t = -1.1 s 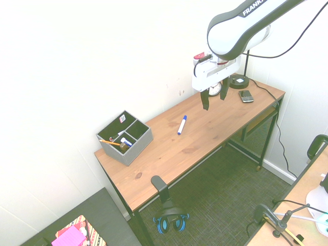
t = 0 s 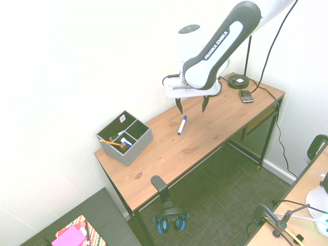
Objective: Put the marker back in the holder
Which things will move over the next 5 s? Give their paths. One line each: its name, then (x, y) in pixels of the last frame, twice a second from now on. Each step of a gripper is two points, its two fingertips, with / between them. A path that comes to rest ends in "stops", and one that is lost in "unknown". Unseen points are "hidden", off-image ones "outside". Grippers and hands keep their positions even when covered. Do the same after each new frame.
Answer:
white marker with blue cap: (182, 125) (182, 125) (182, 125) (181, 125) (181, 125) (172, 118) (146, 112) (130, 119) (135, 132) (136, 133) (139, 138)
robot gripper: (182, 114)/(203, 113) (175, 123)/(194, 122) (173, 128)/(192, 128) (176, 129)/(188, 129) (178, 130)/(184, 130) (170, 125)/(174, 125) (144, 115)/(148, 116) (128, 119)/(132, 121) (132, 132)/(136, 134) (131, 133)/(136, 135) (124, 124)/(137, 128)

